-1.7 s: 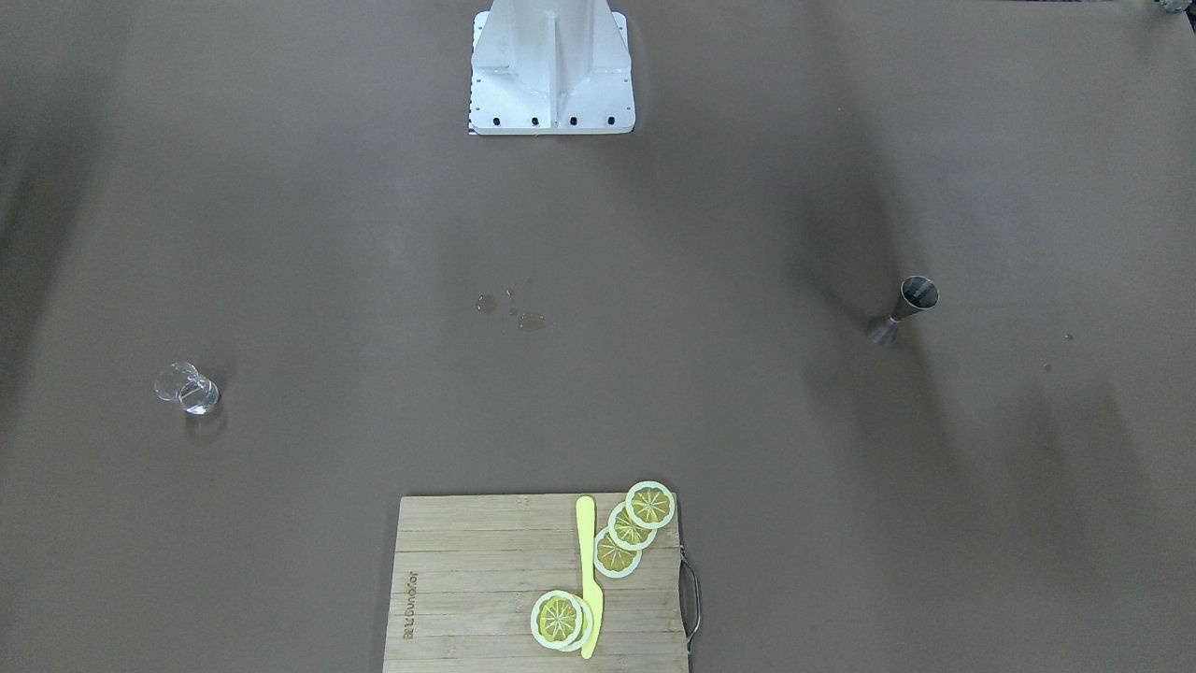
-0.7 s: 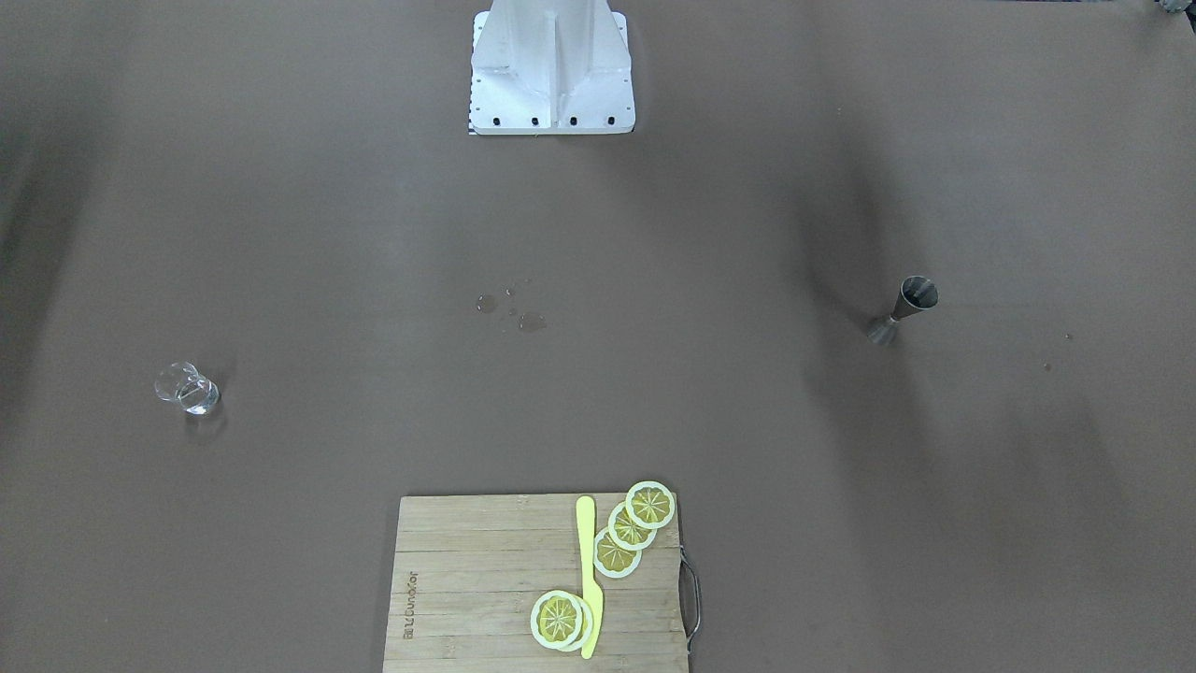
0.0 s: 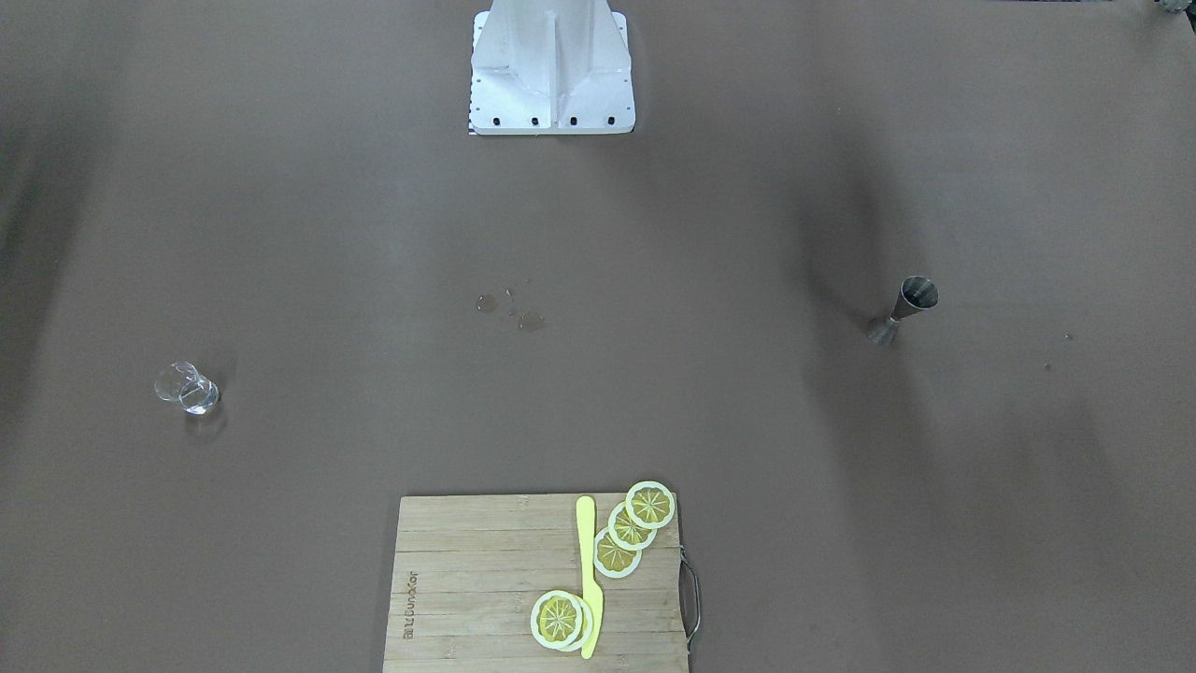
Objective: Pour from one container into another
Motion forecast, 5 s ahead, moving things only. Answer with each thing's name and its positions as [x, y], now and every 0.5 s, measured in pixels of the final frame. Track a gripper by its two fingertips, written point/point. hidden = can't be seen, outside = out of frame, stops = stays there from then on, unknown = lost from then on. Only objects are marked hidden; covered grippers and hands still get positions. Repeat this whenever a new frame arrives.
robot's left gripper: outside outside outside outside outside outside outside/[1180, 214] [1117, 187]/[1064, 200] [1035, 172]/[981, 185] [1016, 177]/[962, 187] [990, 194]/[936, 196]
robot's right gripper: outside outside outside outside outside outside outside outside [69, 300]/outside [107, 288]/[42, 337] [129, 300]/[73, 355]

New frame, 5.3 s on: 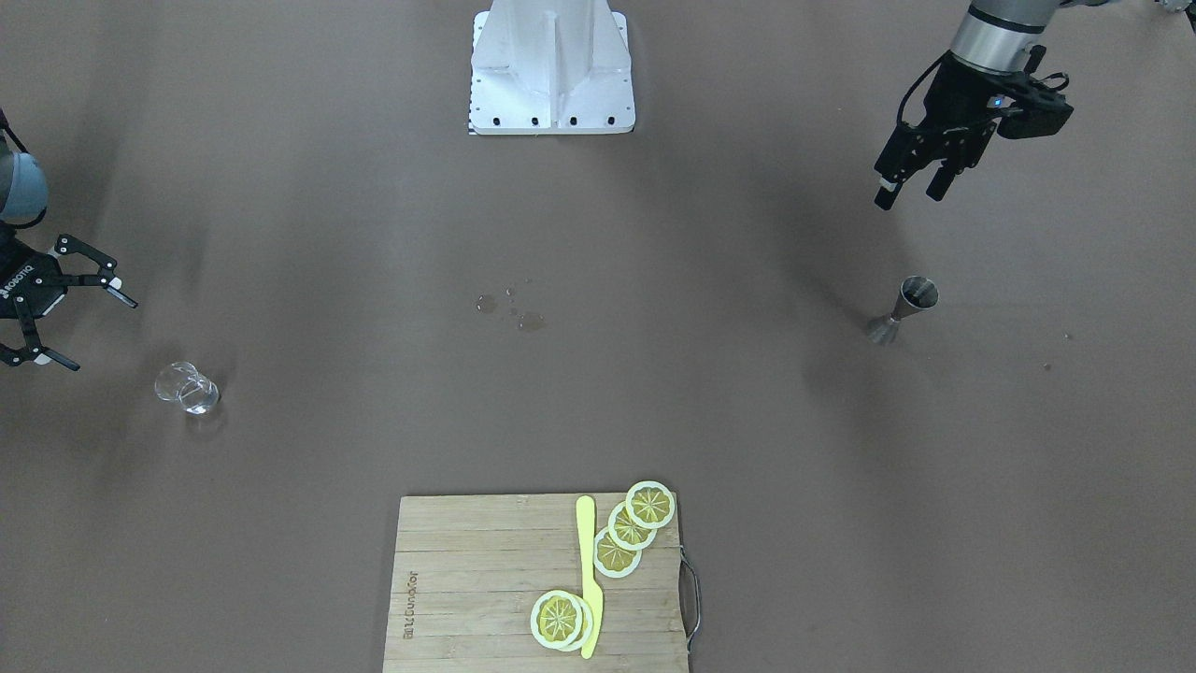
robot's left gripper: [938, 200]/[890, 208] [885, 201]/[834, 206] [892, 216]/[837, 221] [909, 238]/[856, 243] [915, 243]/[861, 247] [915, 252]/[860, 257] [906, 265]/[852, 270] [928, 276]/[872, 284] [920, 287]/[864, 295] [908, 300]/[853, 308] [916, 306]/[861, 315]
robot's right gripper: [133, 307]/[78, 364] [138, 309]/[88, 369] [131, 310]/[83, 370] [129, 343]/[77, 403] [131, 356]/[73, 415] [155, 351]/[100, 409] [177, 353]/[123, 410] [200, 359]/[147, 415] [213, 360]/[161, 415] [218, 361]/[167, 415] [222, 366]/[177, 414]

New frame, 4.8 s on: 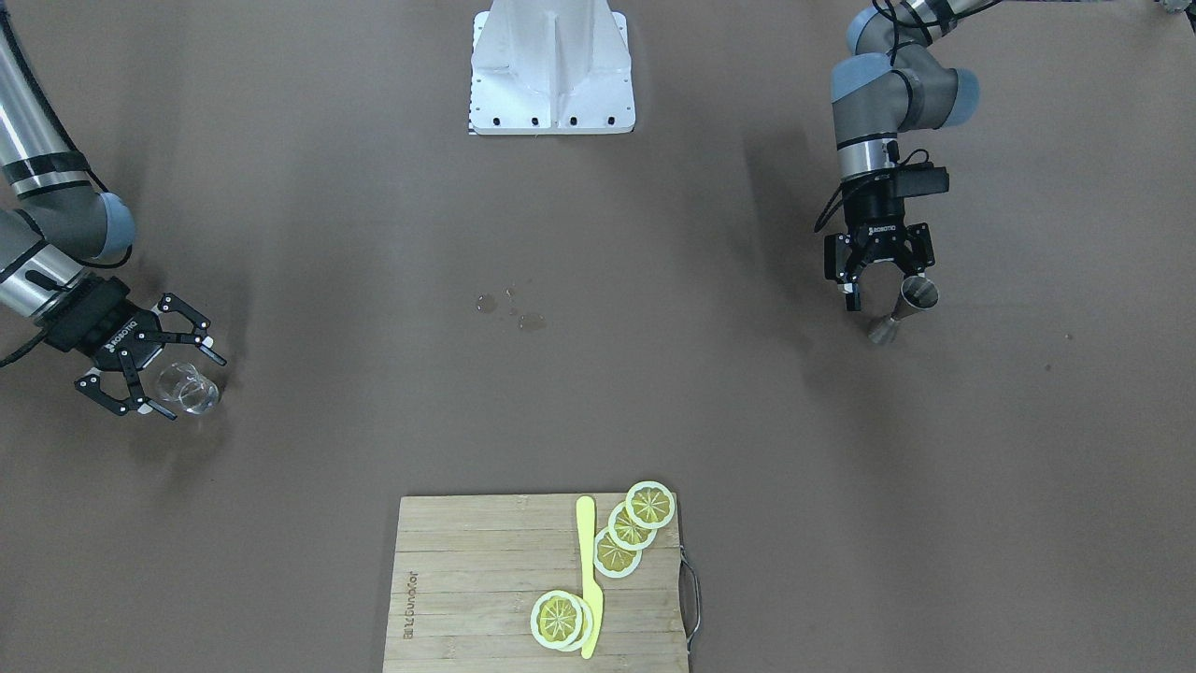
small clear glass cup: [187, 389] [187, 389] [187, 388] [187, 387] [187, 385] [190, 381] [194, 376] [193, 373] [192, 370] [182, 365] [172, 360]
steel double-cone jigger: [903, 308] [903, 308] [903, 308] [903, 308] [903, 308] [903, 308] [903, 308] [902, 305] [899, 301] [852, 300] [805, 299]
robot's left gripper: [911, 304]/[856, 313] [928, 308]/[872, 318] [935, 310]/[878, 322] [933, 316]/[879, 328] [916, 328]/[884, 335] [913, 331]/[883, 337] [913, 331]/[884, 337] [909, 331]/[895, 334] [905, 325]/[891, 328] [868, 311]/[853, 312] [815, 321]/[798, 321]
robot's right gripper: [222, 365]/[175, 415] [221, 369]/[181, 412] [220, 369]/[179, 412] [218, 372]/[179, 413] [216, 379]/[186, 410] [218, 379]/[191, 408] [226, 372]/[199, 403] [234, 366]/[210, 402] [223, 364]/[198, 401] [211, 366]/[185, 403] [208, 356]/[183, 395]

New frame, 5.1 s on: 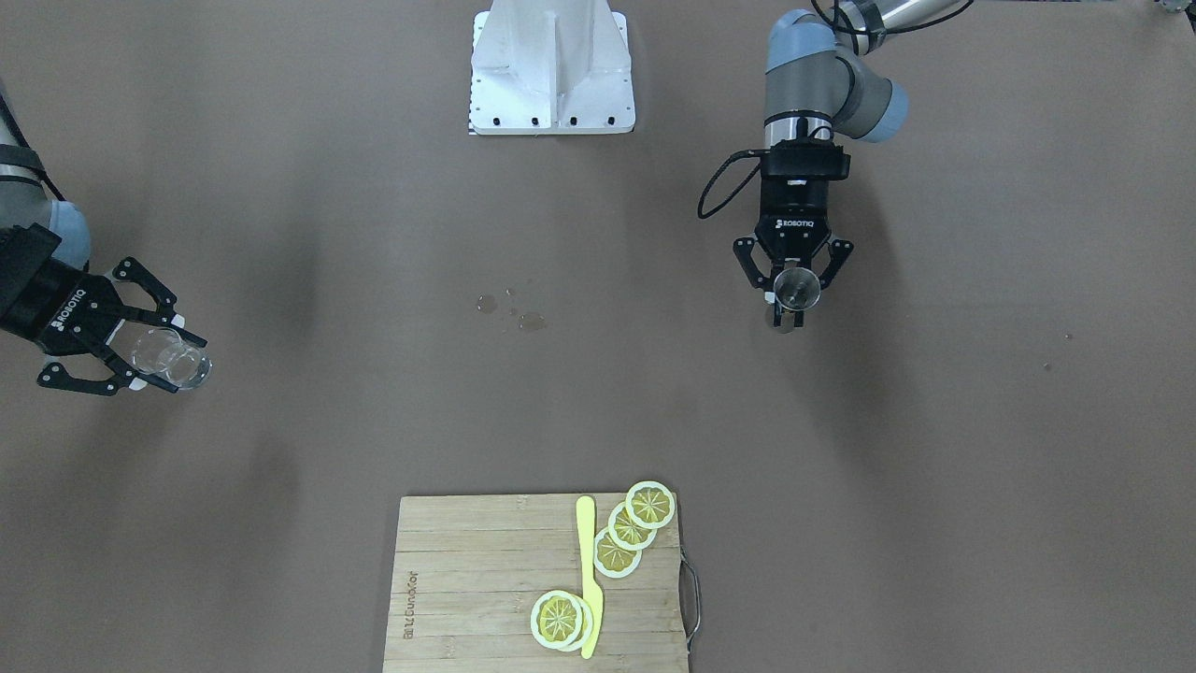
small clear glass cup: [170, 359] [173, 331] [164, 321] [147, 322] [131, 324] [121, 327] [119, 331] [118, 334] [124, 338] [129, 336] [136, 334]
steel double-cone jigger: [794, 299] [734, 307] [699, 313] [684, 317] [668, 321] [658, 323] [655, 322] [653, 322] [601, 295] [581, 276] [561, 257]
robot's left gripper: [800, 328]/[782, 327] [732, 342]/[714, 339] [702, 346]/[684, 341] [677, 359]/[661, 353] [669, 359]/[652, 352] [673, 363]/[656, 356] [667, 364]/[651, 357] [658, 358]/[643, 350] [603, 330]/[589, 321] [575, 304]/[563, 293] [557, 288]/[547, 276]
robot's right gripper: [207, 353]/[182, 392] [207, 323]/[185, 363] [198, 306]/[180, 345] [179, 310]/[160, 349] [162, 314]/[141, 353] [154, 321]/[133, 360] [151, 324]/[129, 363] [153, 326]/[130, 365] [160, 333]/[136, 371] [160, 334]/[135, 372] [176, 330]/[151, 368]

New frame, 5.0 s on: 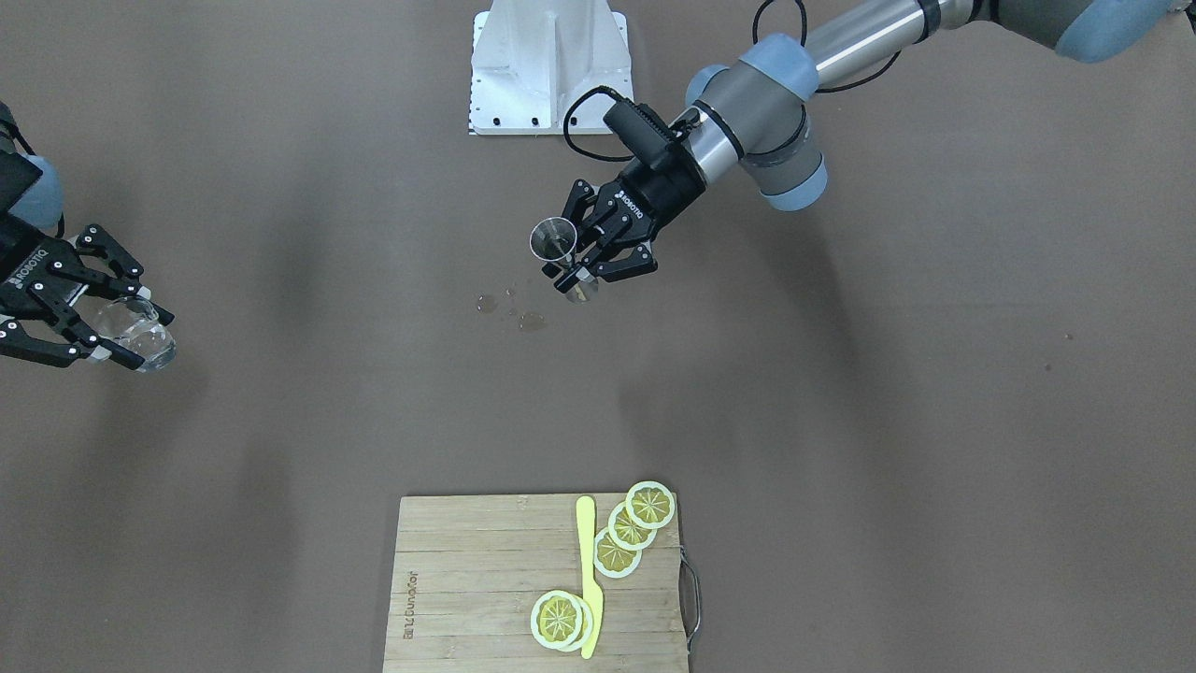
small clear glass cup: [135, 335] [166, 320] [226, 287] [306, 241] [346, 221] [380, 204] [413, 187] [424, 190] [436, 192] [448, 195] [463, 196]
steel double-cone jigger: [562, 258] [535, 234] [525, 225] [528, 226] [531, 229] [534, 232] [536, 236] stops
robot's left gripper: [558, 289]/[549, 277] [522, 262]/[516, 250] [517, 252]/[511, 239] [521, 254]/[514, 241] [526, 257]/[519, 243] [529, 261]/[522, 248] stops
robot's right gripper: [175, 330]/[149, 368] [199, 321]/[176, 358] [260, 284]/[244, 318] [363, 229]/[356, 259] [408, 206]/[401, 238] [425, 194]/[415, 230] [442, 194]/[431, 231] [450, 199]/[437, 236] [454, 208]/[441, 244] [470, 208]/[457, 244] [479, 207]/[467, 242]

